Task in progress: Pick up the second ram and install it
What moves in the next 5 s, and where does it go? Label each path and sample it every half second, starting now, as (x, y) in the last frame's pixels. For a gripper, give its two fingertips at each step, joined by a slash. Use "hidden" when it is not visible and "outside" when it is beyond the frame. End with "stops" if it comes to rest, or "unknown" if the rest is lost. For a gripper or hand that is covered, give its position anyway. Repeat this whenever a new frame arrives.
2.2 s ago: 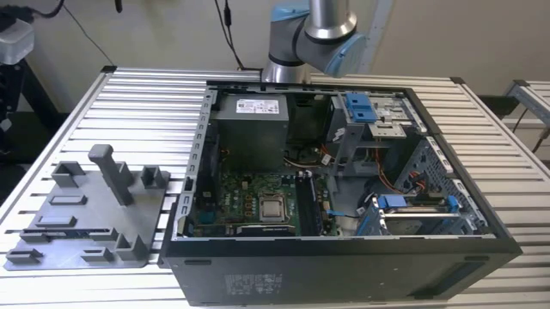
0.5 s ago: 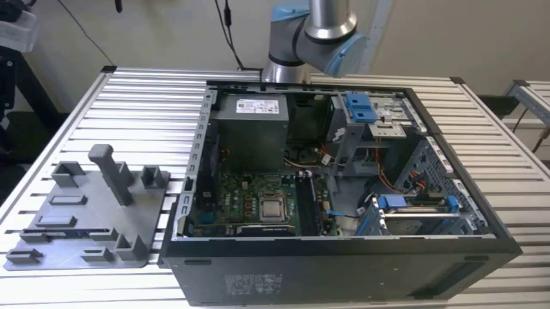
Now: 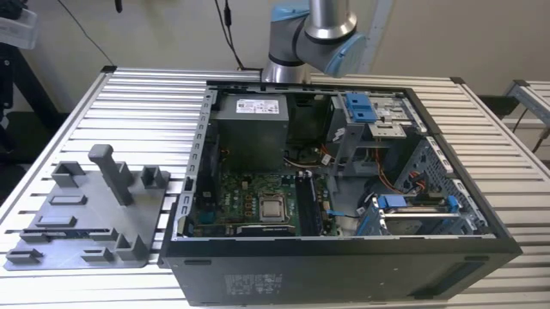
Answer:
gripper: (6, 153)/(5, 153) (5, 153)/(5, 153) (5, 153)/(5, 153) (5, 153)/(5, 153) (5, 153)/(5, 153) (5, 153)/(5, 153) (8, 150)/(3, 157) (12, 143)/outside (13, 141)/outside (16, 142)/outside (19, 141)/(3, 165)

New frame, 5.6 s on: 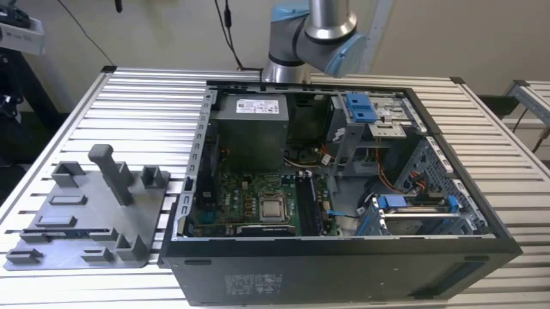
gripper: (19, 144)/(3, 167) (21, 146)/(5, 169) (23, 148)/(7, 172) (26, 152)/(11, 175) (29, 156)/(14, 179) (31, 158)/(16, 181) (31, 159)/(17, 181) (32, 161)/(18, 184) (34, 164)/(20, 187) (36, 168)/(22, 191) (38, 172)/(24, 195)

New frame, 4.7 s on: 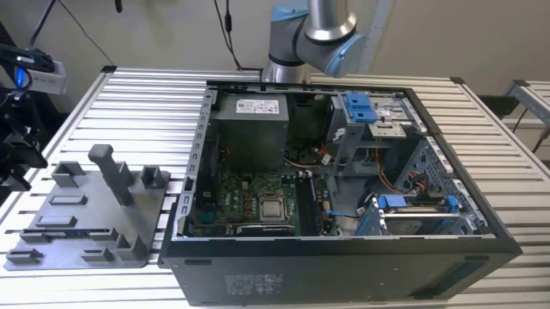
gripper: (37, 170)/(23, 192) (39, 174)/(25, 196) (41, 176)/(27, 199) (43, 179)/(29, 201) (45, 182)/(31, 204) (47, 185)/(34, 207) (49, 188)/(36, 210) (51, 191)/(38, 212) (52, 193)/(40, 215) (54, 196)/(42, 218) (56, 199)/(44, 220)

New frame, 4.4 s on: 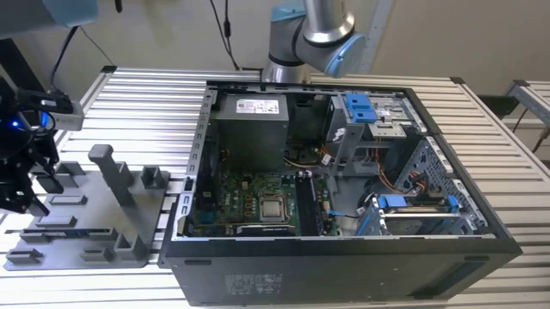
gripper: (54, 196)/(41, 217) (56, 198)/(44, 220) (58, 201)/(46, 223) (60, 204)/(49, 225) (62, 207)/(51, 228) (64, 209)/(53, 230) (66, 211)/(55, 232) (67, 214)/(57, 234) (69, 215)/(59, 236) (70, 218)/(60, 239) (69, 222)/(60, 243)

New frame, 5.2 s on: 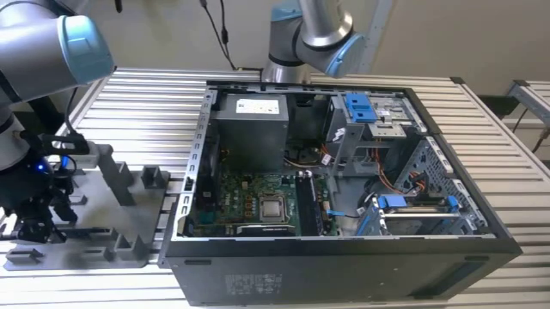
gripper: (69, 223)/(59, 244) (70, 225)/(60, 246) (70, 225)/(61, 246) (70, 225)/(61, 246) (68, 230)/(63, 241) (67, 234)/(65, 237) stops

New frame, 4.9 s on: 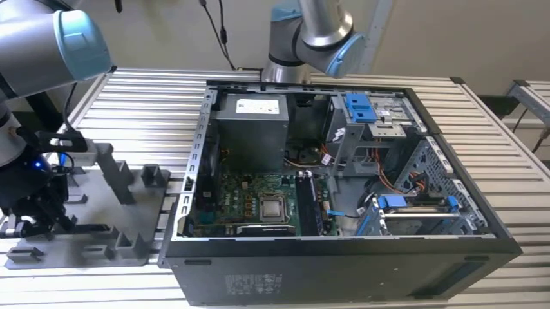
RAM stick: (66, 229) (65, 227) (64, 226) (63, 224) (61, 222) (60, 220) (59, 219) (57, 217) (56, 215) (54, 213) (53, 211)
gripper: (64, 232)/(63, 234) (62, 230)/(61, 232) (60, 228)/(59, 230) (59, 226)/(57, 229) (58, 225)/(56, 228) (56, 224)/(55, 226) (54, 222)/(53, 225) (52, 220)/(51, 222) (50, 218)/(49, 221) (49, 216)/(47, 219) (47, 214)/(45, 217)

